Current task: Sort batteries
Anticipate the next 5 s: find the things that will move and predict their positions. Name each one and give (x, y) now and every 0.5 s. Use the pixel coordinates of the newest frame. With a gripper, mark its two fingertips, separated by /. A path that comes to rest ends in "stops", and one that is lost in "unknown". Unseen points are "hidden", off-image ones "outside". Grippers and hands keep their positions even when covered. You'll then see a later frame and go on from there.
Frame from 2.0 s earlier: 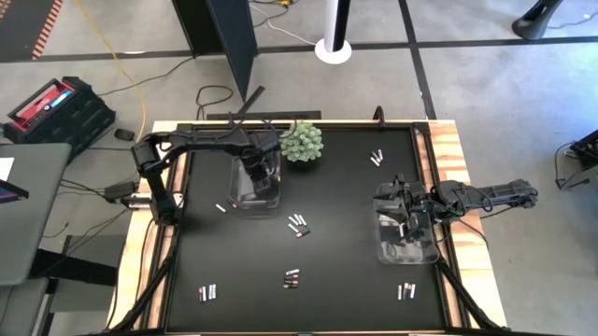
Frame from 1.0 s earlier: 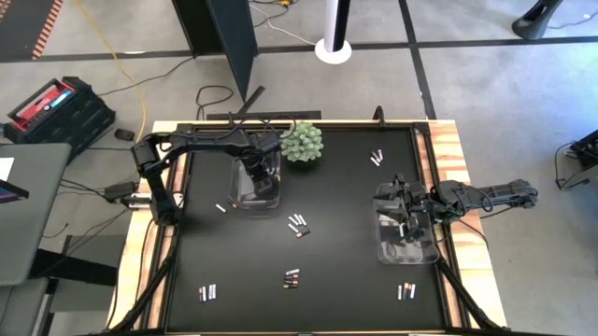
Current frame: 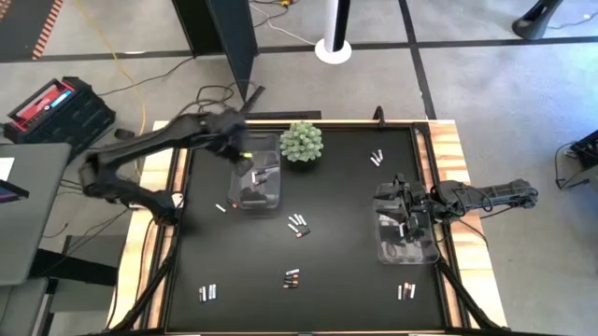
left gripper: (237, 173)/(248, 168) (208, 193)/(218, 189) (210, 202)/(220, 196) (212, 204)/(222, 198) (214, 208)/(224, 200) (217, 212)/(226, 203) (220, 213)/(227, 203) (220, 213)/(227, 203) (220, 212)/(227, 203) (221, 209)/(228, 199) (222, 205)/(226, 194)

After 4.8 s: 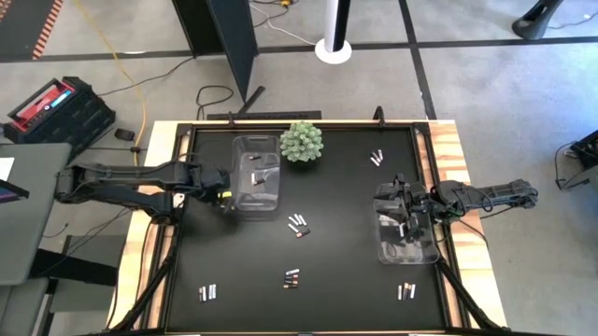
left gripper: (222, 207)/(228, 197) (221, 201)/(224, 190) (217, 195)/(219, 185) (215, 191)/(216, 181) (218, 192)/(219, 183) (223, 203)/(225, 193) (224, 209)/(226, 199) (223, 212)/(226, 202) (221, 214)/(224, 204) (218, 217)/(223, 207) (217, 221)/(222, 211)

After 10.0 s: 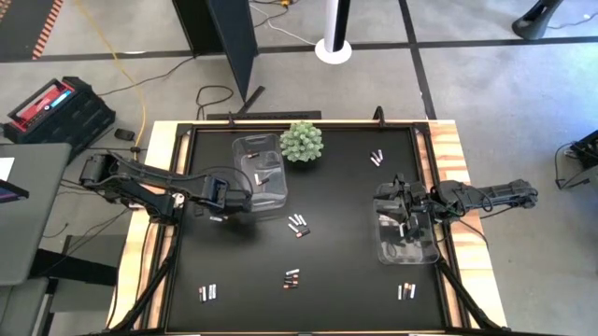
left gripper: (217, 214)/(226, 210) (220, 216)/(228, 211) (215, 221)/(222, 213) (206, 226)/(213, 217) (207, 230)/(213, 221) (216, 231)/(221, 221) (218, 231)/(223, 220) stops

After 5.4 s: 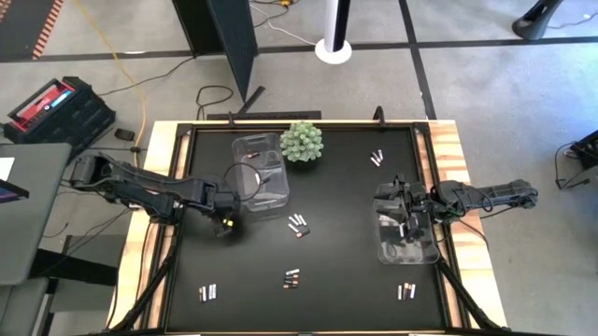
white battery: hidden (212, 230) (210, 237) (210, 237) (211, 234) (212, 230) (214, 226) (215, 222) (216, 218) (217, 214) (218, 211)
left gripper: (219, 225)/(221, 221) (216, 220)/(218, 217) (228, 198)/(230, 194) (257, 189)/(259, 186) (259, 186)/(263, 181) (254, 183)/(261, 178) (249, 181)/(258, 175) (246, 188)/(256, 183) (244, 199)/(254, 193) (241, 206)/(251, 199) (233, 201)/(242, 193)
right gripper: (374, 197)/(377, 211) (374, 197)/(377, 211) (374, 197)/(377, 211) (374, 197)/(377, 211) (374, 197)/(377, 211) (374, 197)/(377, 211) (374, 197)/(377, 211) (377, 189)/(381, 204) (381, 179)/(386, 195) (385, 172)/(391, 188) (388, 180)/(391, 193)

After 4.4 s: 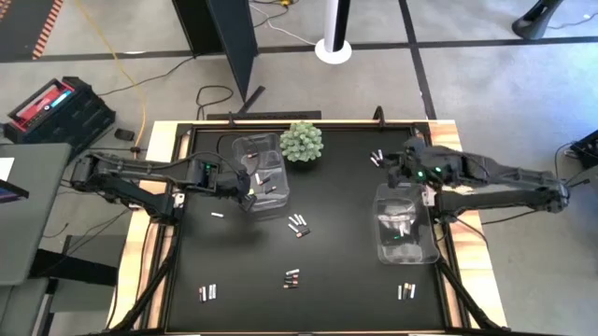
clear plastic container: (406, 225) (406, 225) (406, 225) (405, 225) (401, 222) (365, 203) (348, 189) (341, 189) stops
left gripper: (243, 207)/(252, 201) (235, 202)/(243, 194) (227, 196)/(234, 188) (223, 193)/(231, 185) (223, 192)/(231, 184) (223, 192)/(231, 184) (223, 192)/(231, 184) (223, 193)/(231, 185) (223, 194)/(231, 186) (230, 187)/(238, 179) (237, 185)/(246, 177)
right gripper: (384, 171)/(391, 188) (387, 178)/(391, 192) (390, 186)/(392, 196) (392, 196)/(392, 200) (390, 199)/(391, 203) (360, 178)/(361, 182) (338, 162)/(339, 166) (333, 158)/(334, 164) (334, 146)/(338, 156) (350, 136)/(358, 148) (375, 138)/(383, 150)

